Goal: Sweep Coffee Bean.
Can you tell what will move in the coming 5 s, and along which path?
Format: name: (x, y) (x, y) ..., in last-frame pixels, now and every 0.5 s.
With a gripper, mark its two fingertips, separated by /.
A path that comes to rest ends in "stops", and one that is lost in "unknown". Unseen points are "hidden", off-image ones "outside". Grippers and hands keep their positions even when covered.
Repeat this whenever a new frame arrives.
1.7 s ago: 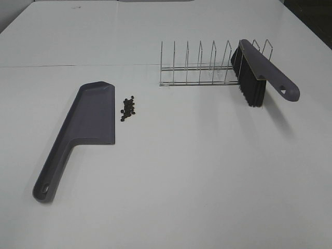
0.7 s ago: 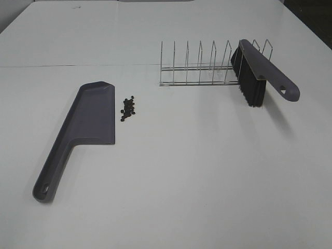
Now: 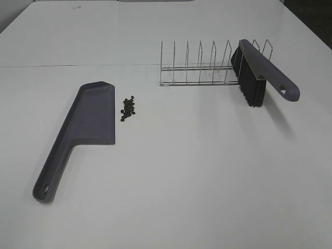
gray dustpan: (81, 132) (81, 132) (81, 132) (81, 132) (81, 132) (81, 132) (81, 132) (81, 132) (81, 132) (81, 132) (80, 125)
left gripper: outside outside outside outside outside outside (4, 117)/(23, 114) (19, 150)/(55, 148) (29, 158)/(58, 156) (39, 165)/(61, 165) (45, 164)/(63, 164)

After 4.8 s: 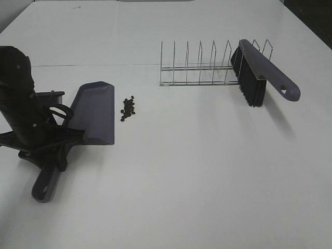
gray dustpan: (80, 132) (79, 115) (77, 99) (77, 99) (76, 100) (76, 100) (76, 100) (76, 100) (76, 102) (73, 113) (73, 137)
gray brush with black bristles: (260, 74) (260, 74) (260, 74) (260, 74) (260, 74) (260, 74) (261, 74) (265, 66) (279, 35) (272, 25) (240, 71)
left gripper: (46, 169)/(63, 170) (43, 155)/(62, 156) (41, 141)/(60, 142) (40, 141)/(60, 142) (40, 142)/(60, 142) (40, 142)/(60, 143) (40, 142)/(60, 143) (40, 142)/(60, 143) (39, 143)/(59, 144) (35, 153)/(55, 154) (34, 174)/(54, 175)
right gripper: outside outside outside (289, 29)/(320, 29) (260, 18)/(288, 16) (249, 43)/(274, 41) (249, 63)/(268, 61) (253, 58)/(269, 55) (263, 25)/(282, 21) (254, 15)/(275, 11) (218, 65)/(237, 60)

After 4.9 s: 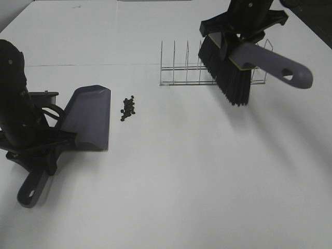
gray brush with black bristles: (245, 64) (227, 91) (188, 108) (134, 121) (117, 106) (172, 38) (246, 29) (284, 61) (277, 73) (270, 76) (265, 73)
pile of dark coffee beans: (128, 108) (128, 108) (128, 108) hidden (72, 131) stops
right gripper: (223, 59)/(242, 53) (204, 84)/(222, 79) (167, 107)/(183, 103) (110, 116)/(127, 112) (94, 102)/(112, 96) (147, 26)/(167, 23) (224, 19)/(244, 18) (266, 55)/(284, 50) (259, 66)/(276, 62) (254, 69)/(271, 66) (252, 64)/(268, 61)

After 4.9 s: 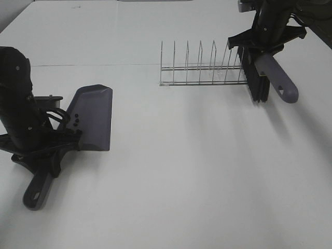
gray dustpan: (75, 137) (76, 137) (86, 124) (103, 130) (111, 134) (108, 135) stops
pile of dark coffee beans: (72, 131) (73, 130) (81, 119) (98, 125) (107, 130) stops
left gripper: (37, 176)/(57, 177) (39, 175)/(58, 176) (51, 162)/(70, 163) (67, 168)/(86, 169) (73, 160)/(100, 160) (69, 146)/(106, 145) outside outside outside outside outside
right gripper: (252, 64)/(268, 61) (252, 65)/(271, 62) (250, 70)/(275, 69) (256, 54)/(283, 53) (264, 43)/(293, 41) (279, 46)/(311, 45) (298, 59)/(331, 57) outside outside outside outside

